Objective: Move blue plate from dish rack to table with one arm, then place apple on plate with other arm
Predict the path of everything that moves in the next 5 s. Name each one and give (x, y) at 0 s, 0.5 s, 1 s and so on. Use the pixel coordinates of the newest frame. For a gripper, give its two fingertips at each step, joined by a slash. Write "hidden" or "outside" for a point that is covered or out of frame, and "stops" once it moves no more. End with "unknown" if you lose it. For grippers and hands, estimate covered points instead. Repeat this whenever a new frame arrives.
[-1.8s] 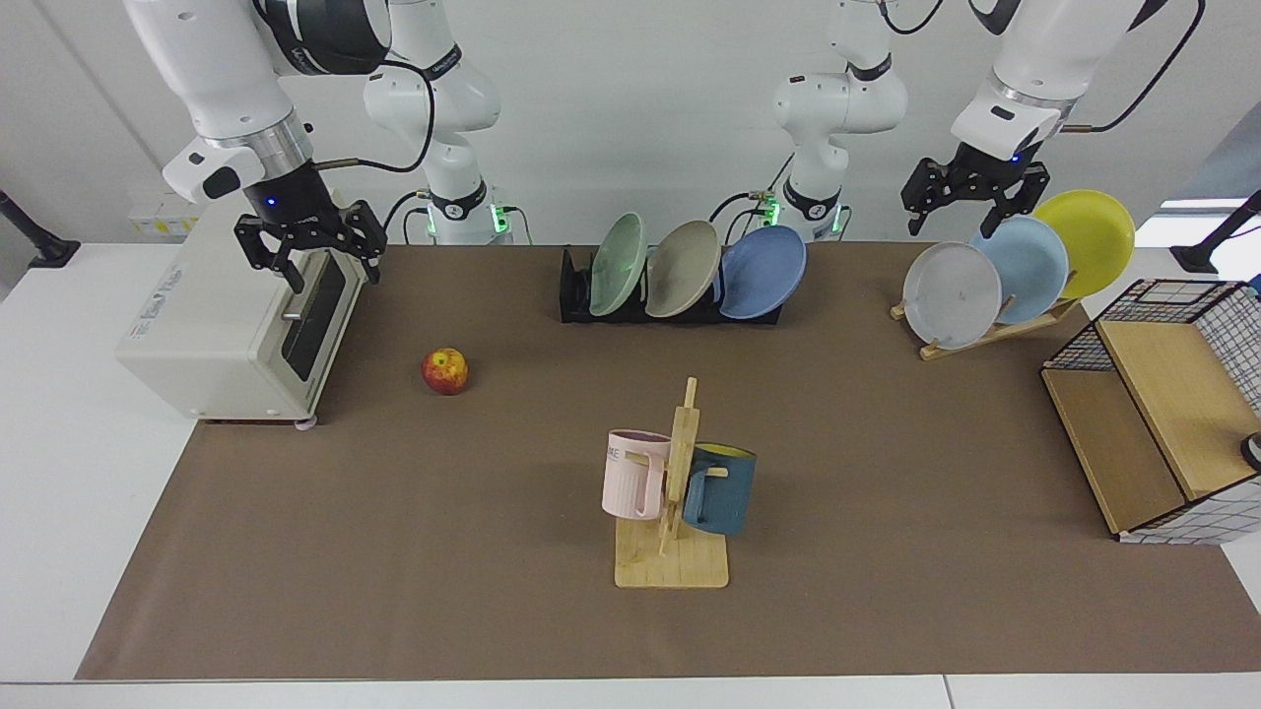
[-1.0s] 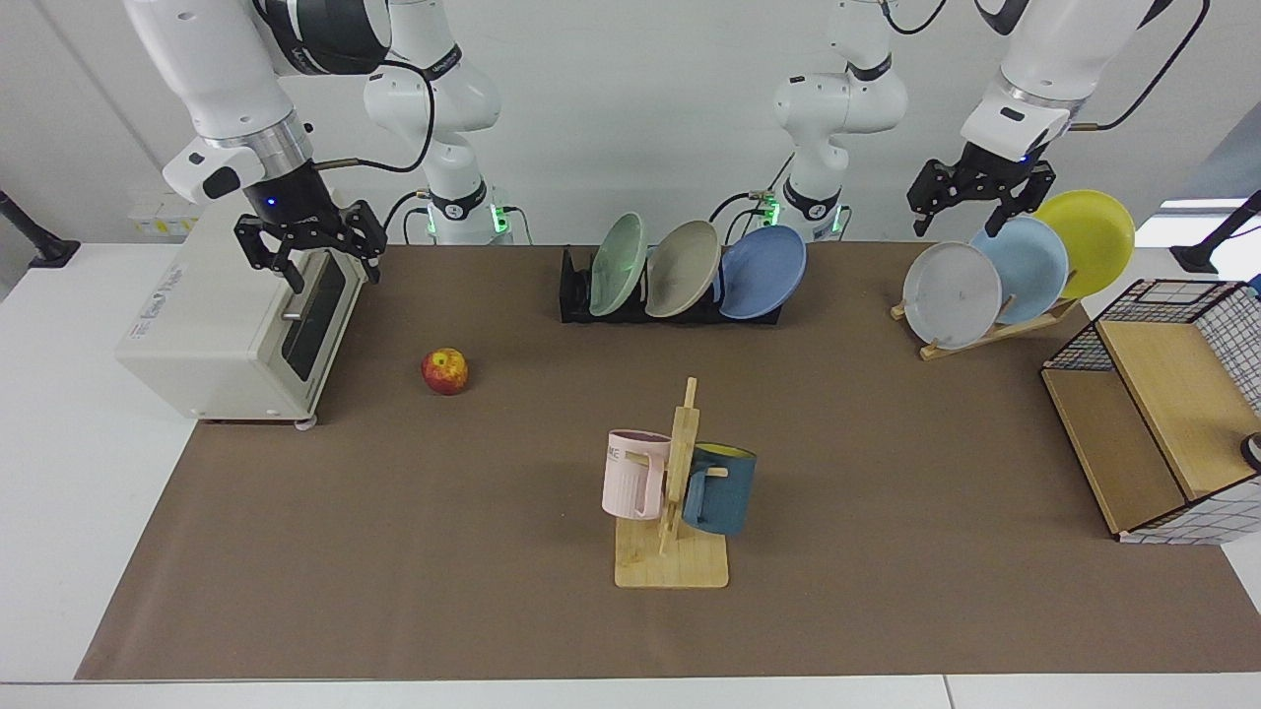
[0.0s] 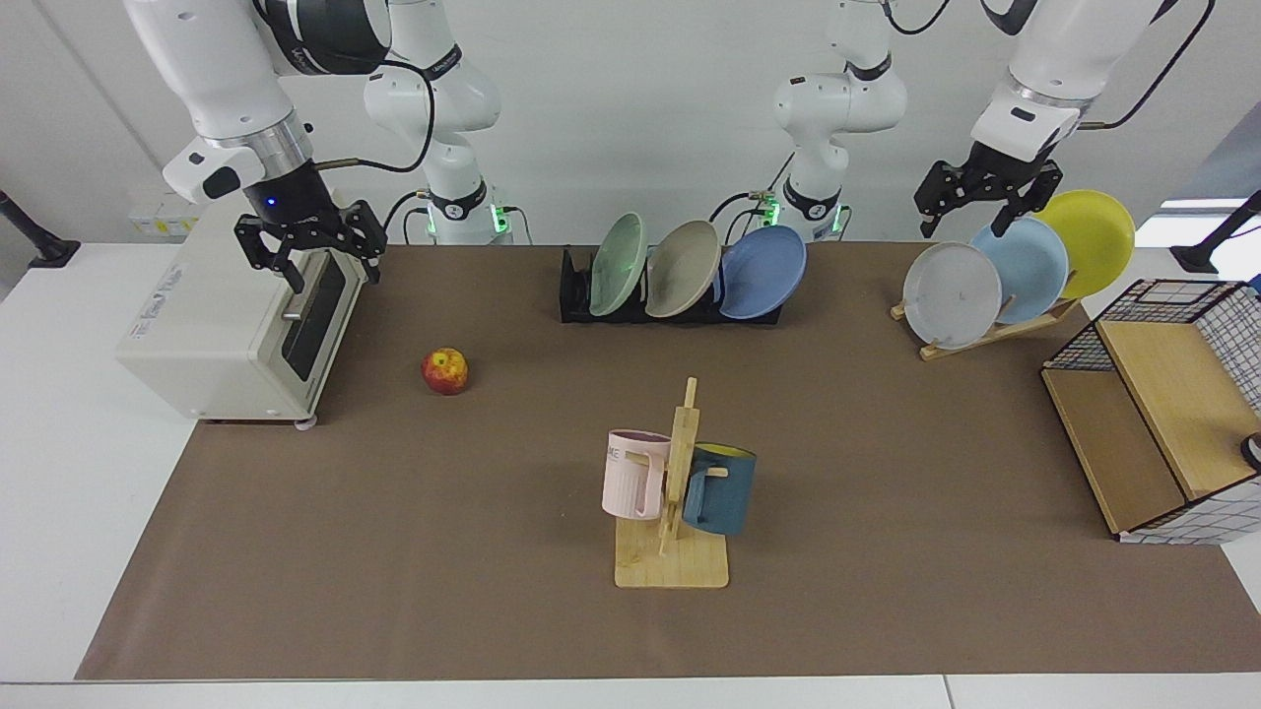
blue plate: (761, 272) (761, 272) (761, 272) (761, 272) (761, 272) (761, 272) (761, 272) (761, 272) (761, 268) (765, 253) (780, 253)
red apple: (445, 370) (445, 370) (445, 370) (445, 370) (445, 370) (445, 370) (449, 371) (452, 371) (435, 367) (405, 351) (392, 328)
robot's left gripper: (928, 236)/(994, 235) (922, 236)/(989, 235) (850, 230)/(914, 215) (796, 245)/(850, 228) (790, 245)/(843, 230) (779, 255)/(829, 242) (779, 258)/(819, 250) (790, 261)/(807, 258) (796, 257)/(801, 255) (795, 224)/(799, 222) (825, 226)/(830, 224)
robot's right gripper: (305, 291)/(375, 282) (303, 291)/(374, 282) (331, 308)/(398, 299) (391, 353)/(449, 349) (407, 375)/(460, 372) (417, 381)/(467, 380) (431, 381)/(480, 381) (437, 381)/(478, 381) (427, 377)/(468, 377) (390, 363)/(435, 364) (376, 335)/(424, 335)

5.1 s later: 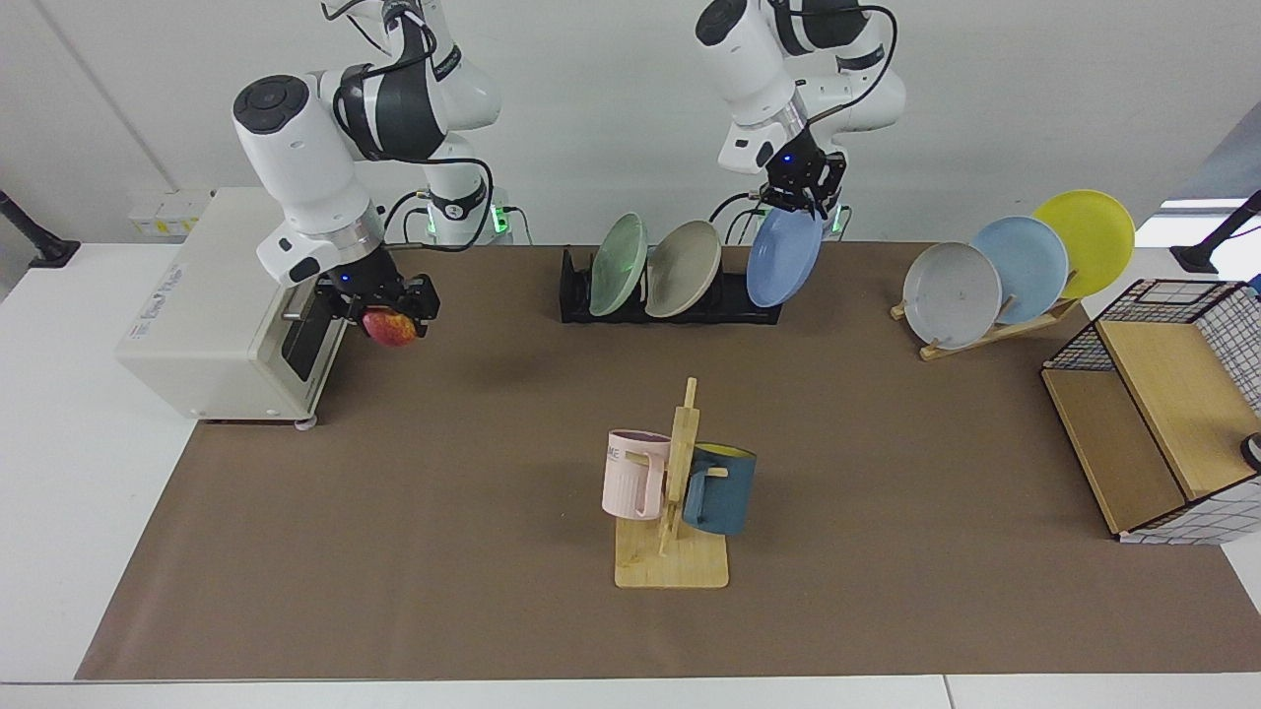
blue plate: (784, 254) (740, 312) (692, 359) (659, 375) (651, 389) stops
red apple: (390, 323) (393, 323) (394, 323) (394, 323) (396, 323) (415, 325) (463, 335) (528, 350) (584, 370) (633, 385) (657, 389)
robot's left gripper: (837, 242)/(842, 240) (795, 306)/(800, 305) (741, 348)/(745, 348) (700, 362)/(704, 362) (701, 380)/(705, 380) (702, 393)/(731, 391) (769, 343)/(824, 333) (895, 282)/(958, 277) (908, 263)/(973, 261) (923, 237)/(992, 234) (923, 238)/(991, 235)
robot's right gripper: (376, 335)/(424, 336) (377, 335)/(425, 336) (379, 335)/(427, 335) (380, 335)/(427, 335) (380, 335)/(428, 335) (398, 337)/(447, 335) (445, 348)/(492, 346) (527, 366)/(571, 367) (597, 391)/(637, 393) (634, 395)/(672, 399) (632, 390)/(680, 396)

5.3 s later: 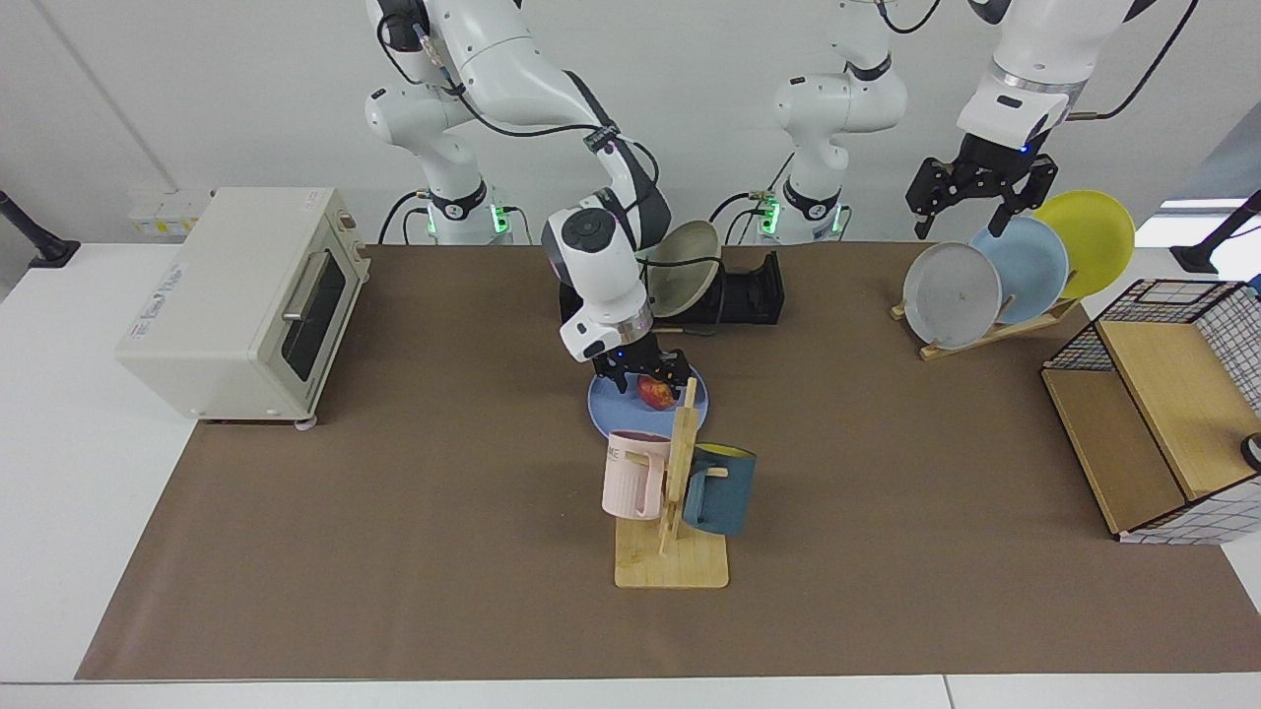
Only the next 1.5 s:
robot's right gripper: (613, 392)/(663, 396) (521, 397)/(579, 390) (415, 404)/(478, 397) (351, 351)/(415, 346)

